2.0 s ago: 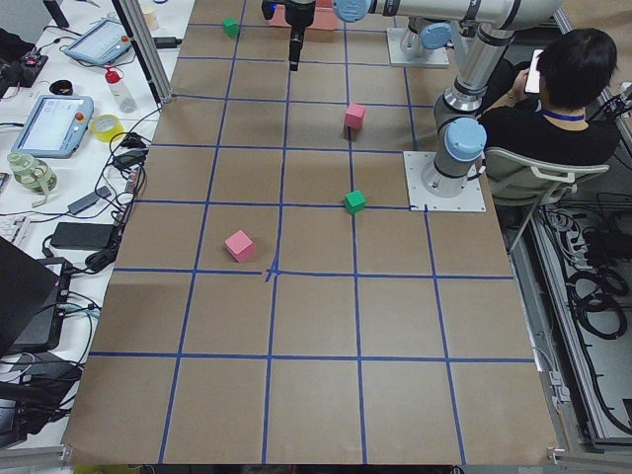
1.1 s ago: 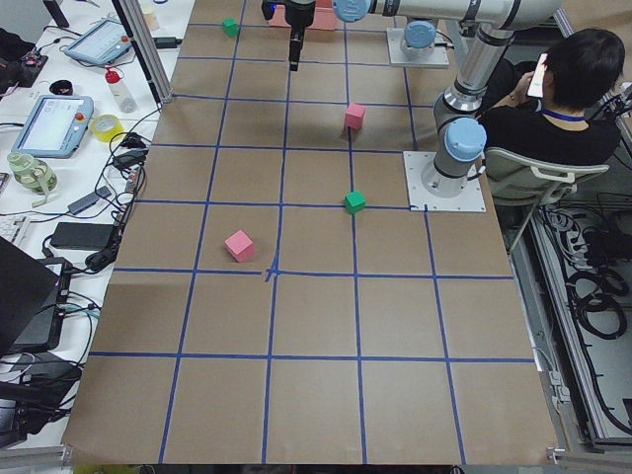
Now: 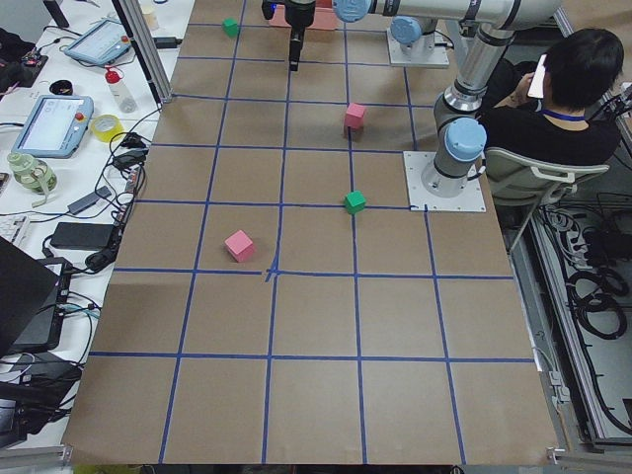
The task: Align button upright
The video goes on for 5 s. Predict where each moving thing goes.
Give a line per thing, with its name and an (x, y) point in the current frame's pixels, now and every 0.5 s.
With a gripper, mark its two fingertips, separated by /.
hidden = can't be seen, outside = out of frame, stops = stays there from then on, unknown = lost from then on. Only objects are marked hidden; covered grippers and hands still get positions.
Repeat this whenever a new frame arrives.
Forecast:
yellow-capped push button: hidden hidden hidden hidden hidden hidden hidden hidden hidden (279, 33) (280, 78)
robot's right gripper: (298, 2)/outside (298, 5)/outside (298, 9)/outside (299, 13)/(299, 3) (300, 15)/(301, 6) (300, 14)/(300, 9) (298, 10)/(298, 5) outside outside (274, 37)/(274, 31) (277, 83)/(278, 76)

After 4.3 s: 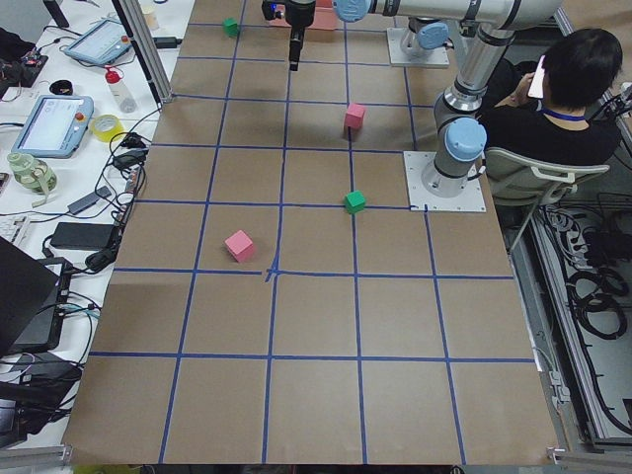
yellow-capped push button: (279, 15) (279, 67) (282, 90) (284, 97) (287, 99) stops
robot's left gripper: (294, 71)/(297, 52) (294, 71)/(297, 52) (294, 72)/(296, 52) (293, 72)/(296, 52) (291, 70)/(294, 50) (289, 69)/(291, 50) (298, 73)/(298, 54) (302, 80)/(304, 63) (300, 93)/(301, 76) (300, 99)/(299, 81) (298, 105)/(298, 89)
robot's right gripper: (272, 20)/(272, 15) (276, 70)/(277, 64) (278, 96)/(278, 90) (281, 100)/(282, 94) (284, 103)/(284, 97) (285, 104)/(286, 97) (285, 97)/(285, 84) (279, 52)/(279, 39) (289, 4)/outside outside outside

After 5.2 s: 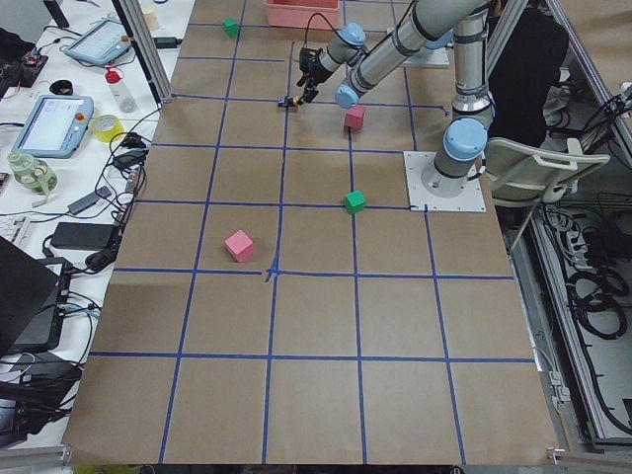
robot's left gripper: (297, 107)/(297, 91) (296, 111)/(296, 95) (294, 110)/(294, 97) (287, 100)/(288, 92) (282, 96)/(282, 89) (291, 92)/(288, 84) (292, 88)/(285, 81) (292, 84)/(283, 80) (291, 86)/(281, 83) (293, 87)/(280, 83) (287, 78)/(265, 68)

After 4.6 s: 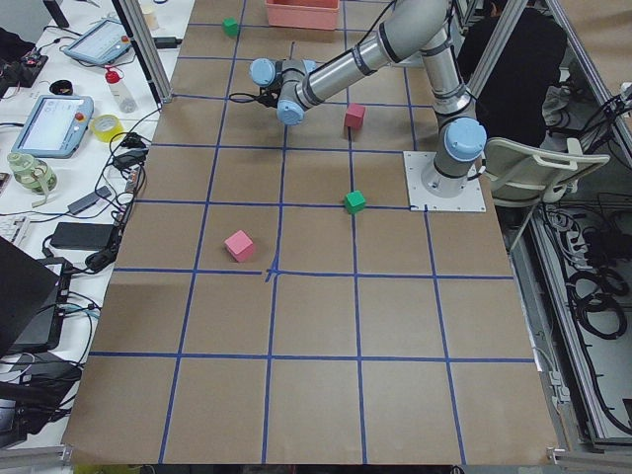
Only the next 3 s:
robot's left gripper: (293, 86)/(278, 82) (285, 75)/(264, 63) (293, 59)/(278, 40) (293, 63)/(291, 44) (292, 61)/(294, 42) (293, 73)/(293, 54) (293, 77)/(292, 57)

